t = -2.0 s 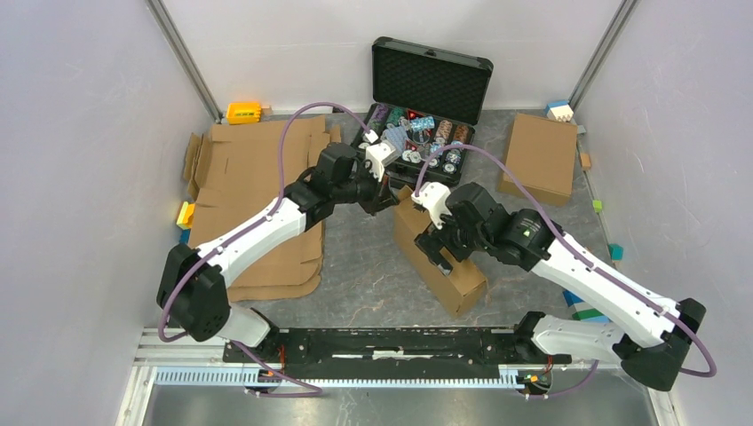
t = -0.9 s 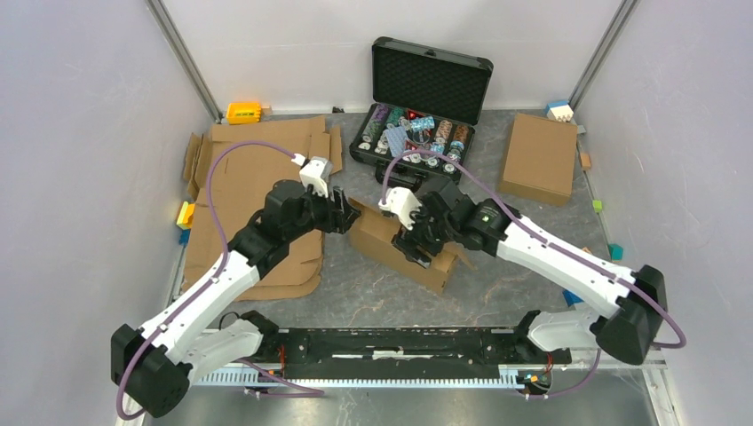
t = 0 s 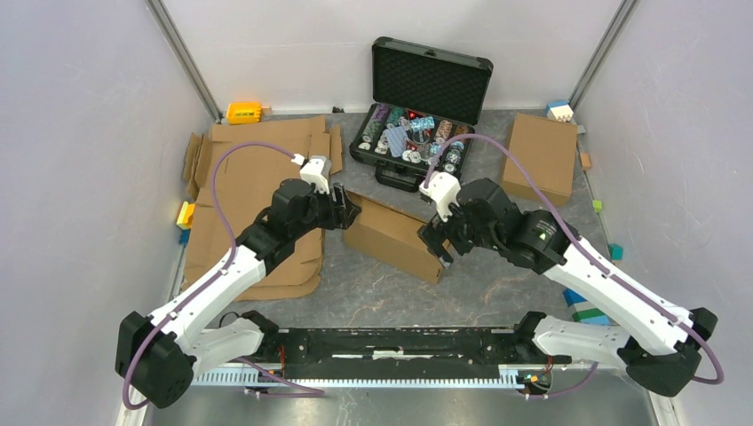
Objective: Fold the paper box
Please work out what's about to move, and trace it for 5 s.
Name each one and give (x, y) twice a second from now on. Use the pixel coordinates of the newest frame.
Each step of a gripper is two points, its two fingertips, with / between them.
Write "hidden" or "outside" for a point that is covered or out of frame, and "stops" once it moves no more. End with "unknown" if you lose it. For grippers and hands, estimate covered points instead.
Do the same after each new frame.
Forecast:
robot's right gripper: (430, 247)/(454, 219) (451, 245)/(460, 240) (450, 240)/(460, 237) (454, 241)/(458, 240) stops

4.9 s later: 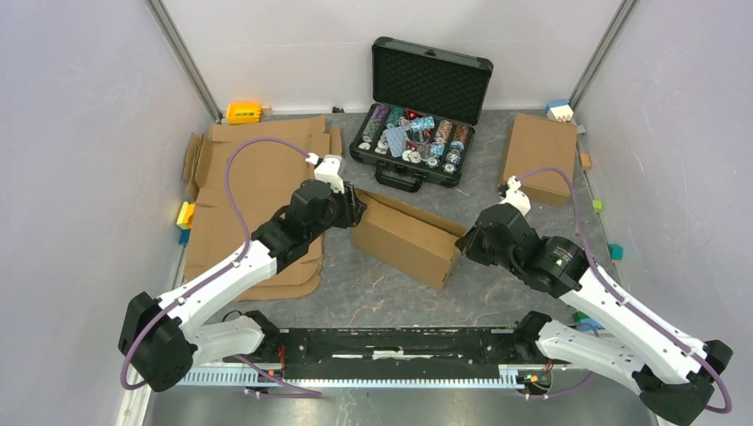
brown cardboard box: (409, 239) (411, 240) (411, 240) (411, 240) (405, 239) (405, 240) (406, 241) (407, 241) (407, 242) (402, 252) (387, 280)
robot's left gripper: (355, 204)/(366, 206) (356, 205)/(367, 207) (356, 205)/(367, 207) (356, 205)/(367, 207) (355, 204)/(366, 206) (348, 210)/(366, 213) (343, 219)/(365, 223) (342, 210)/(354, 213) (367, 186)/(367, 186) (369, 198)/(369, 198) (367, 211)/(367, 211)
robot's right gripper: (457, 244)/(457, 244) (455, 245)/(469, 250) (466, 239)/(466, 239) (462, 243)/(462, 243) (451, 249)/(458, 251) (444, 250)/(467, 247) (439, 253)/(468, 238) (439, 236)/(460, 219) (454, 223)/(454, 223) (452, 237)/(452, 237) (436, 250)/(452, 232)

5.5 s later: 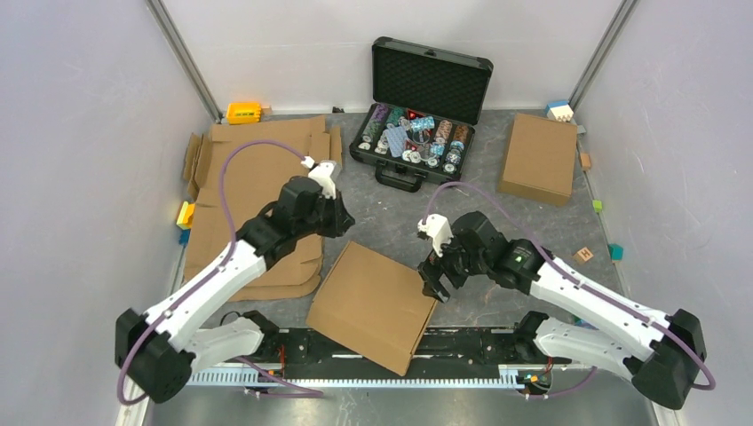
brown cardboard box: (373, 307) (374, 302) (375, 297) (381, 277) (387, 262) (390, 253) (388, 253) (389, 253) (394, 253) (400, 252) (401, 252)
robot's left gripper: (352, 221)/(353, 221) (331, 251)/(335, 252) (331, 254)/(335, 254) (340, 256)/(342, 256) (370, 283)/(370, 283) (402, 312)/(402, 312) (415, 301)/(415, 301) (419, 302)/(419, 302) (423, 302)/(423, 302) (426, 303)/(426, 303) (432, 305)/(432, 305)
robot's right gripper: (423, 291)/(439, 265) (392, 336)/(400, 300) (393, 335)/(403, 300) (402, 292)/(418, 263) (405, 263)/(424, 236) (419, 227)/(443, 215) (407, 233)/(425, 222) (407, 234)/(424, 222) (414, 237)/(432, 226) (420, 236)/(441, 227) (422, 238)/(443, 230)

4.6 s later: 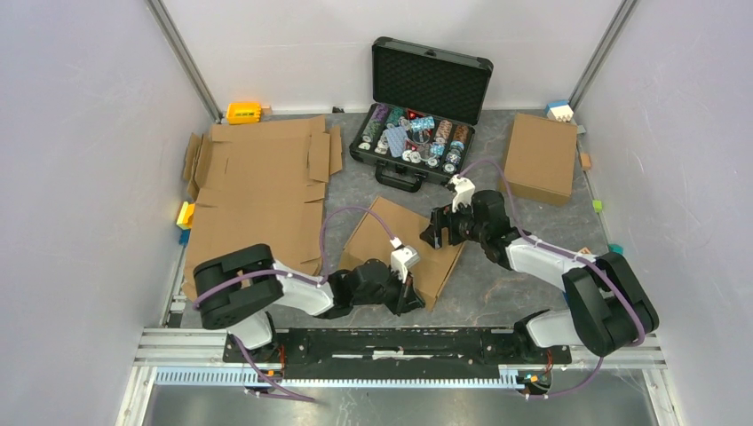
brown cardboard box: (400, 252) (401, 252) (401, 252) (405, 250) (407, 246) (409, 239) (411, 233) (399, 252) stops
robot's left gripper: (425, 301)/(425, 301) (435, 308)/(435, 308) (437, 309)/(437, 309) (439, 308)/(439, 308) (440, 305)/(440, 305) (435, 299)/(435, 299) (434, 286)/(434, 286) (440, 249)/(440, 249) (380, 245)/(381, 246) (358, 257)/(360, 257) (355, 253)/(357, 253)
robot's right gripper: (421, 236)/(442, 227) (422, 238)/(443, 230) (422, 238)/(442, 230) (424, 240)/(443, 230) (425, 238)/(446, 229) (429, 239)/(450, 230) (435, 238)/(454, 233) (431, 261)/(447, 258) (441, 259)/(455, 254) (437, 248)/(453, 245) (441, 243)/(448, 242)

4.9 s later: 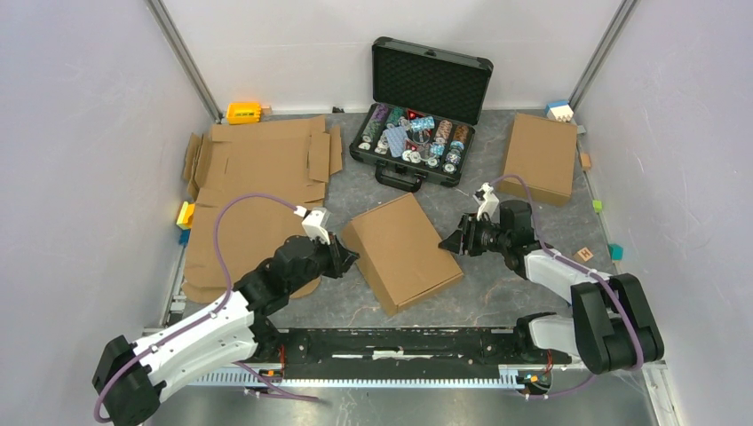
brown cardboard box: (402, 254) (409, 251) (412, 248) (414, 246) (426, 240) (430, 234) (431, 232) (431, 232) (421, 239) (412, 249) (408, 256)
robot's left gripper: (356, 253)/(357, 253) (351, 257)/(353, 257) (349, 260)/(350, 260) (350, 262)/(350, 262) (367, 261)/(367, 261) (381, 230)/(393, 231) (374, 219)/(391, 220) (382, 206)/(396, 206) (386, 215)/(396, 215) (376, 226)/(387, 227) (379, 213)/(393, 215)
robot's right gripper: (441, 244)/(449, 243) (453, 237)/(454, 237) (455, 237)/(456, 237) (458, 235)/(459, 235) (467, 244)/(469, 244) (466, 239)/(475, 241) (485, 233)/(504, 239) (468, 215)/(483, 219) (454, 230)/(463, 229) (446, 261)/(472, 256) (449, 239)/(473, 244)

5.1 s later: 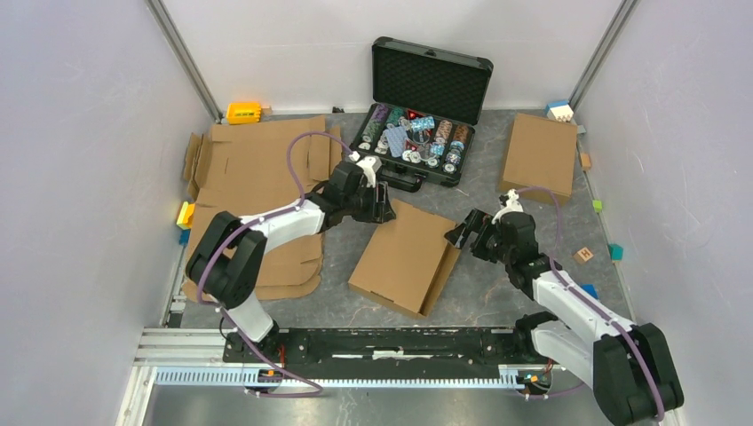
brown cardboard box: (407, 258) (408, 259) (407, 257) (405, 254) (404, 252) (404, 254) (406, 262) (406, 262) (406, 260) (407, 242) (405, 237)
robot's left gripper: (379, 214)/(394, 216) (389, 212)/(399, 214) (391, 212)/(398, 213) (394, 209)/(400, 211) (396, 208)/(402, 210) (395, 208)/(403, 210) (373, 216)/(393, 220) (355, 252)/(374, 255) (365, 271)/(374, 272) (369, 247)/(380, 247) (363, 249)/(381, 250)
robot's right gripper: (447, 234)/(470, 244) (445, 221)/(468, 234) (444, 221)/(461, 229) (438, 219)/(458, 227) (438, 218)/(456, 225) (437, 216)/(459, 226) (438, 221)/(464, 229) (441, 268)/(465, 276) (419, 286)/(439, 292) (410, 252)/(438, 259) (422, 248)/(450, 253)

